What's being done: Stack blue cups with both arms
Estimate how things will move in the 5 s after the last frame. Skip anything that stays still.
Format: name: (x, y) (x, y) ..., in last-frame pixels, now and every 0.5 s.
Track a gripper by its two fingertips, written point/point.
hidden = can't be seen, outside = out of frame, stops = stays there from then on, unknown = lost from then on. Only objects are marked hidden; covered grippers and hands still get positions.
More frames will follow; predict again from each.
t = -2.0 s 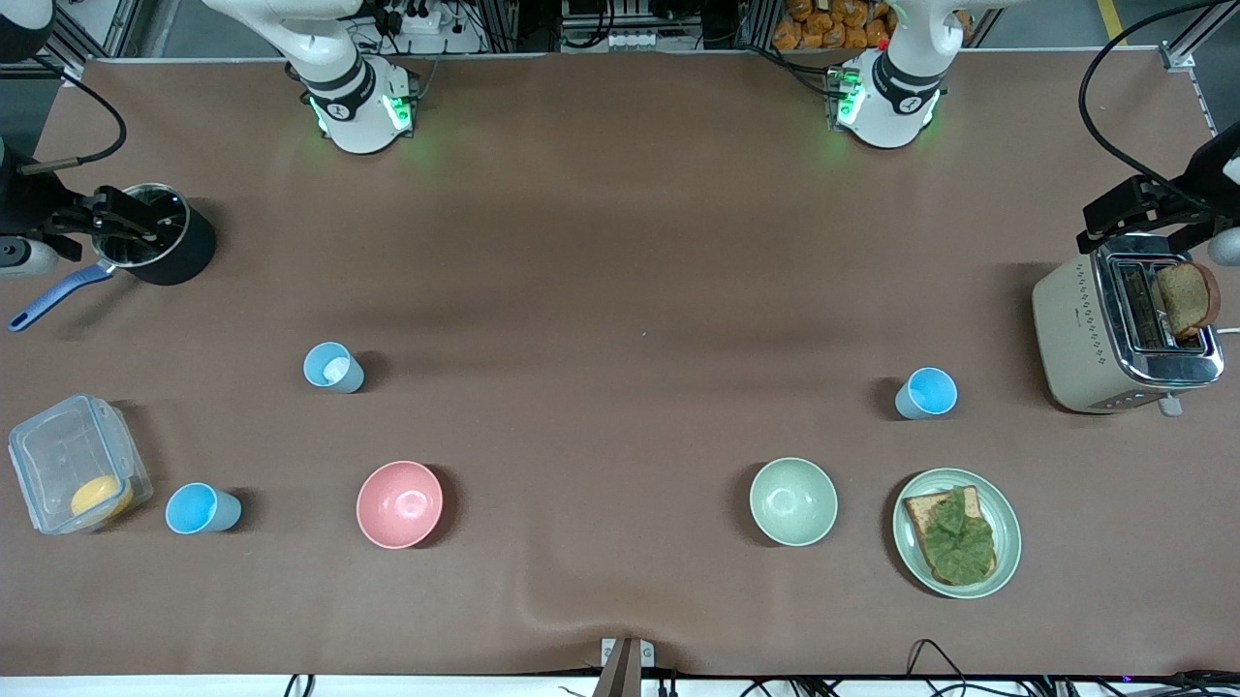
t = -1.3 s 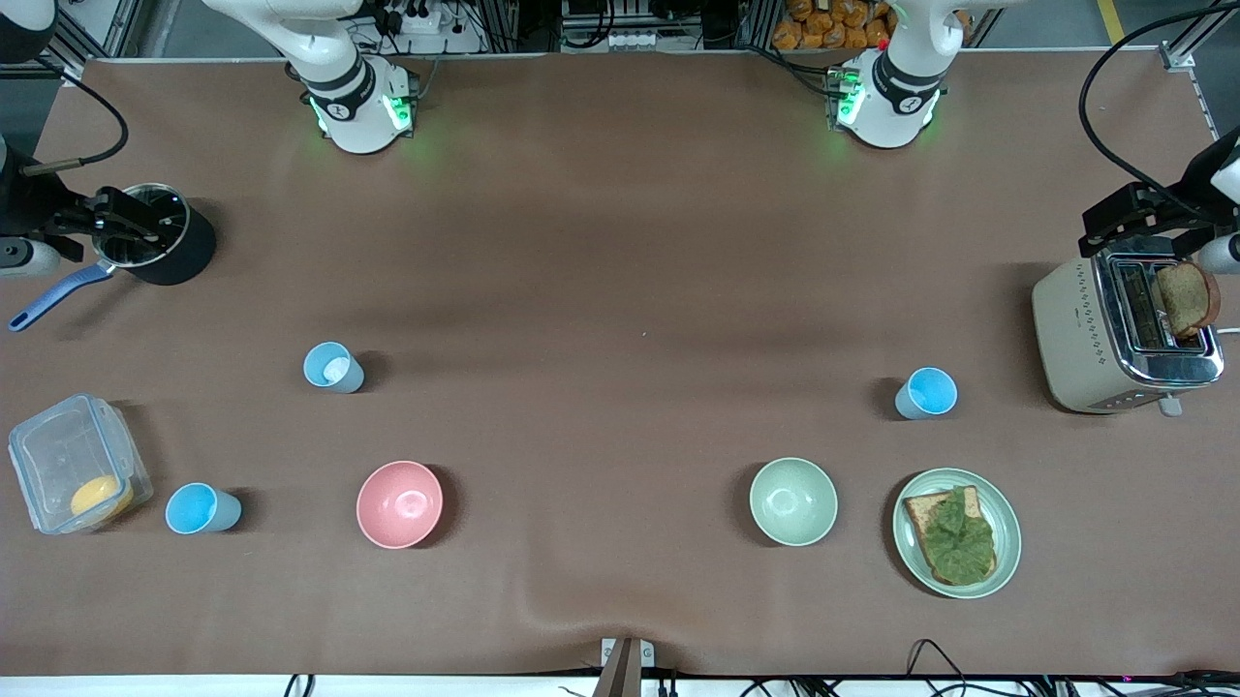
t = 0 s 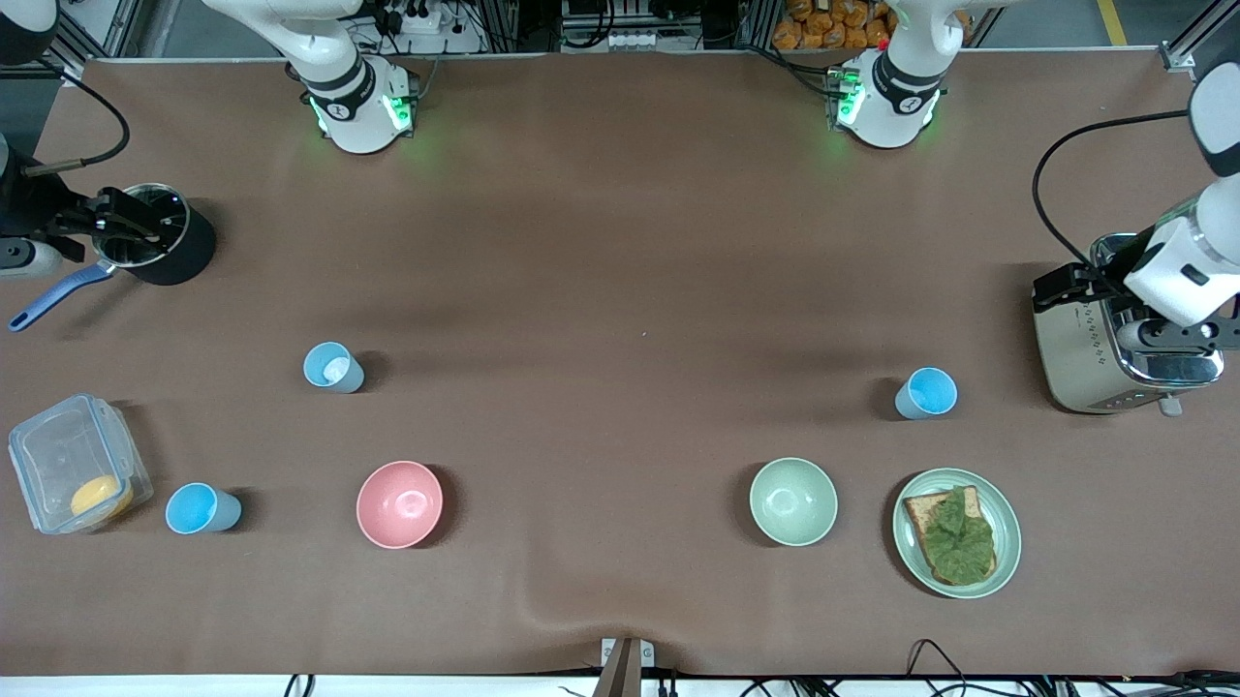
robot's left gripper: (1038, 307)/(1110, 306) (1021, 317)/(1090, 316) (1004, 332)/(1069, 331) (986, 350)/(1048, 349) (972, 376)/(1030, 374) (956, 388)/(1012, 386) (946, 393)/(1000, 392) (937, 392)/(989, 391) stops
robot's right gripper: (86, 254)/(163, 246) (86, 254)/(163, 246) (87, 254)/(164, 246) (87, 254)/(164, 246) (87, 254)/(164, 246) (94, 256)/(170, 248) (180, 293)/(249, 278) (274, 362)/(332, 347) (278, 377)/(329, 364) (293, 375)/(333, 364) (321, 368)/(323, 368)

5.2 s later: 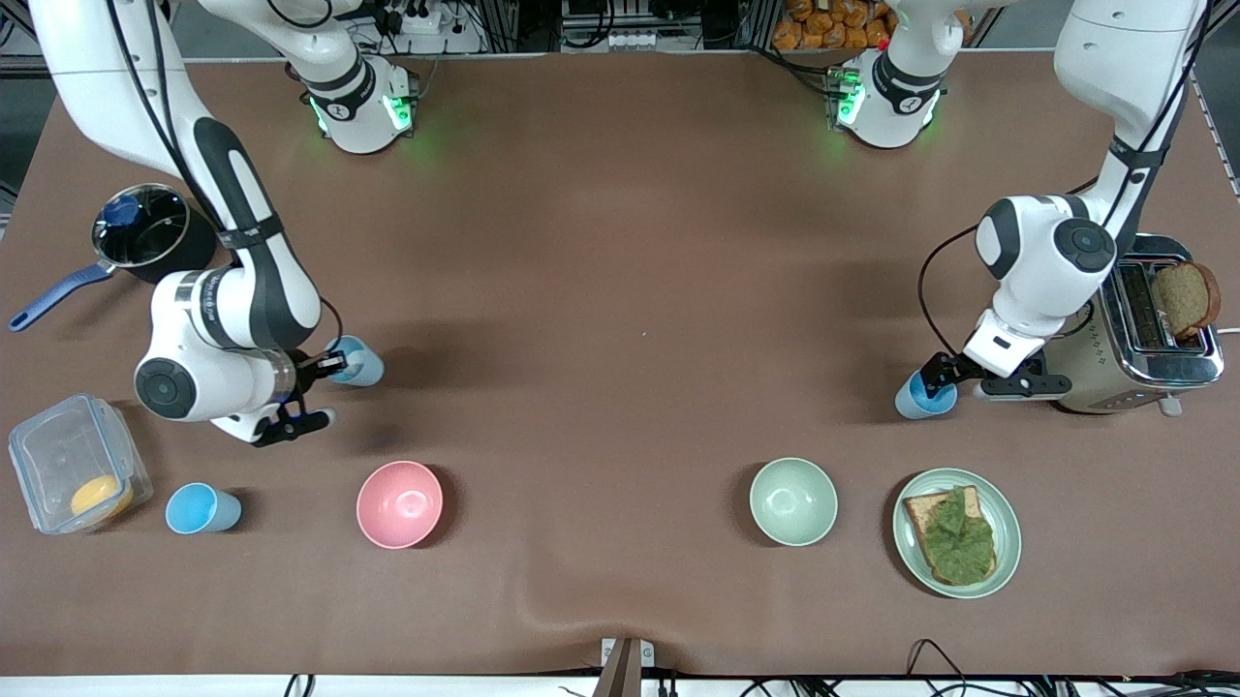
light blue cup: (353, 362) (434, 346) (562, 323) (613, 316) stops
blue cup: (926, 393) (926, 393) (926, 393) (937, 390) (954, 383) (946, 372) (874, 356) (747, 324) (655, 301) (620, 306) (621, 310)
robot's left gripper: (931, 395)/(983, 393) (926, 393)/(977, 392) (928, 394)/(963, 394) (946, 397)/(949, 397) (972, 389)/(974, 389) (972, 375)/(974, 375) (890, 363)/(892, 362) (758, 325)/(761, 324) (652, 291)/(654, 290) (637, 298)/(639, 297) (638, 301)/(640, 300)
robot's right gripper: (331, 366)/(333, 365) (405, 350)/(408, 350) (544, 321)/(546, 321) (603, 308)/(605, 309) (603, 314)/(606, 314) (587, 322)/(621, 323) (502, 336)/(561, 342) (365, 327)/(430, 323) (258, 315)/(325, 303) (228, 306)/(295, 293) (215, 306)/(284, 293)

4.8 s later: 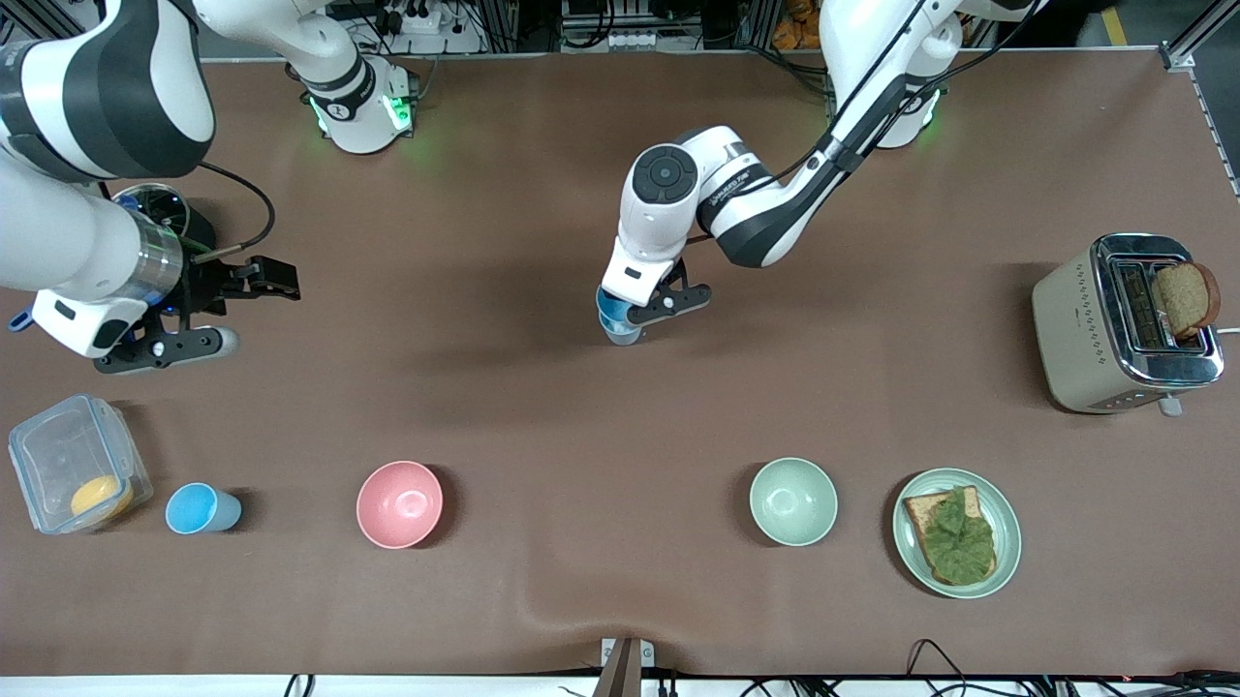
robot's left gripper: (635, 298)/(637, 298) (635, 308)/(647, 303) (620, 318)/(668, 302) (667, 347)/(721, 324) (779, 359)/(843, 335) (907, 323)/(981, 306) (1009, 271)/(1091, 258) (1023, 256)/(1107, 251) (1035, 243)/(1121, 247) (1058, 224)/(1140, 217) (1063, 220)/(1147, 217)
robot's right gripper: (226, 305)/(294, 291) (173, 299)/(246, 286) (107, 272)/(180, 258) (59, 288)/(137, 278) (54, 255)/(133, 244) (61, 257)/(140, 246) stops

